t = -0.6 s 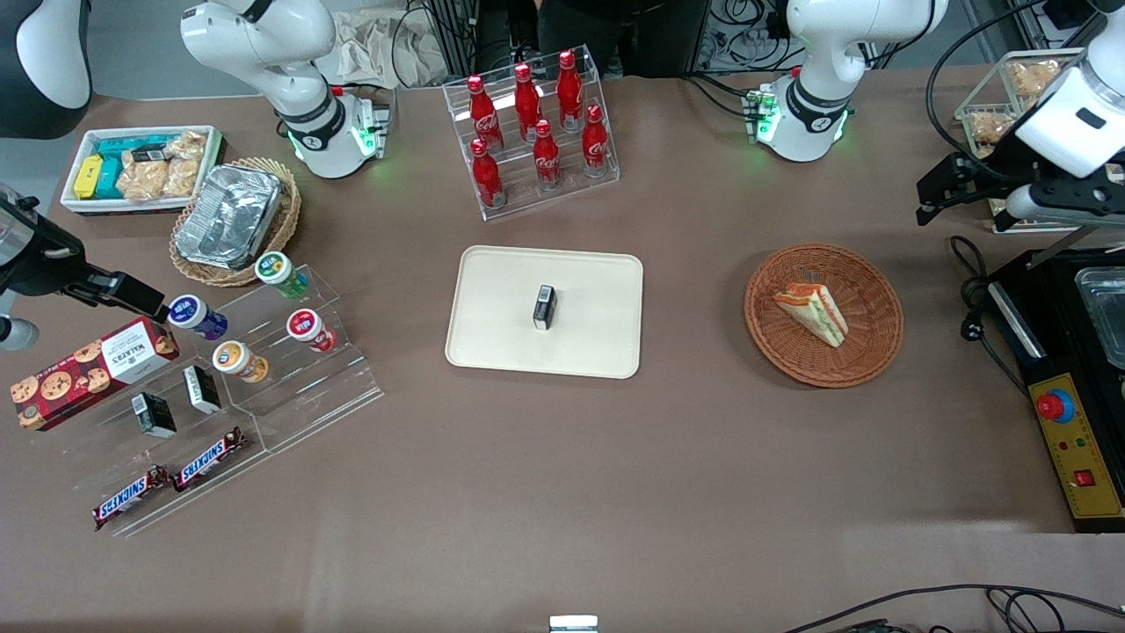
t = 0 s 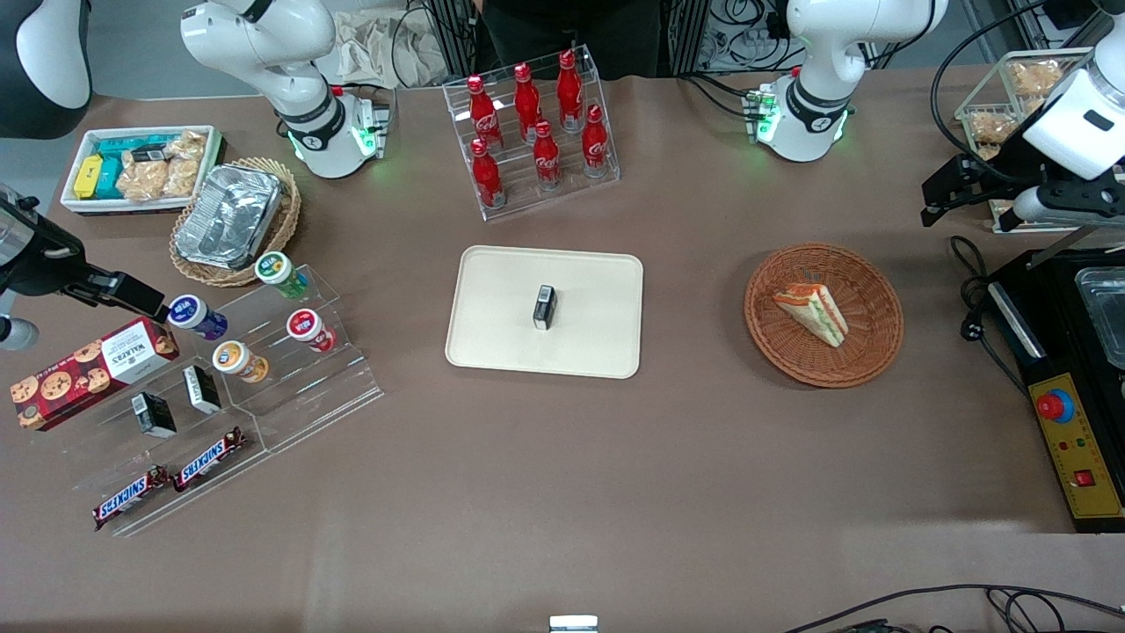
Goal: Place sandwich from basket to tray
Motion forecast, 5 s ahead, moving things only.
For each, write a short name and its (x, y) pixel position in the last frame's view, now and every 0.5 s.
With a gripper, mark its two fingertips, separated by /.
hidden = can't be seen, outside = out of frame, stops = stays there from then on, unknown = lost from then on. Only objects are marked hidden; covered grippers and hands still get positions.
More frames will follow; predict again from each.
gripper: (924, 221)/(994, 226) (925, 222)/(994, 225) (917, 232)/(978, 218) (887, 261)/(934, 231) (846, 292)/(882, 259) (828, 300)/(858, 268) (820, 315)/(847, 283) (813, 323)/(840, 292) (806, 324)/(833, 293) (809, 317)/(824, 299) (816, 314)/(824, 305)

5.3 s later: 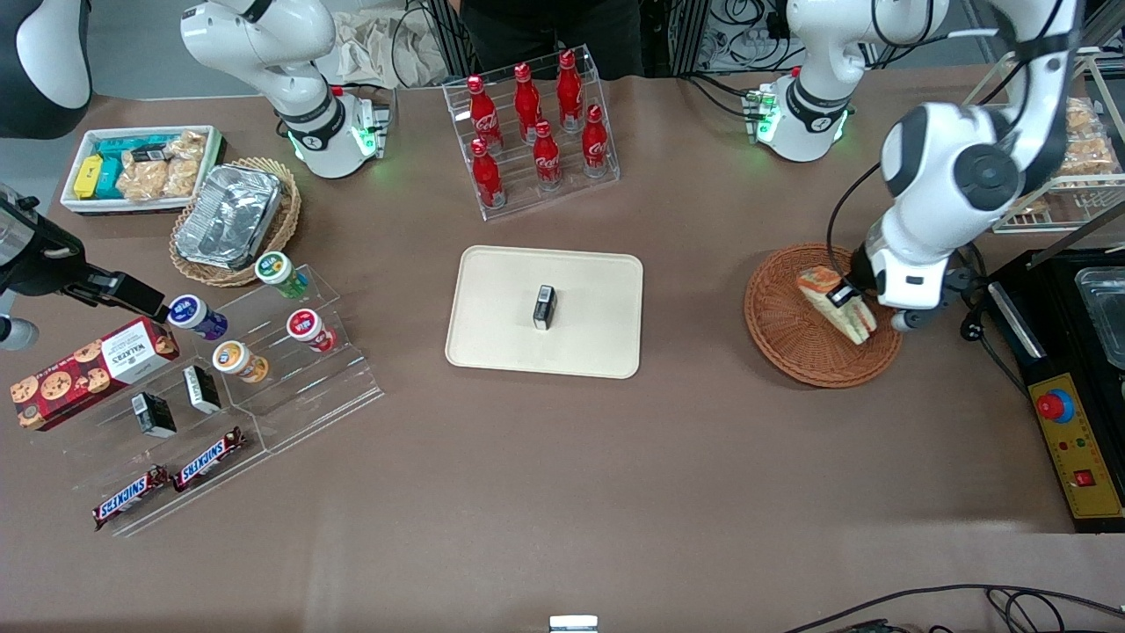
wrapped triangular sandwich: (837, 302) (804, 302) (772, 301) (708, 308) (654, 314) (622, 313) (614, 317) stops
gripper: (837, 300)/(843, 295) (836, 290)/(845, 288) (772, 278)/(781, 278) (700, 286)/(709, 287) (647, 288)/(656, 289) (610, 291)/(618, 293) (607, 302)/(614, 303) (609, 308)/(624, 311) (592, 308)/(638, 316) (641, 318)/(698, 320) (744, 323)/(807, 320)

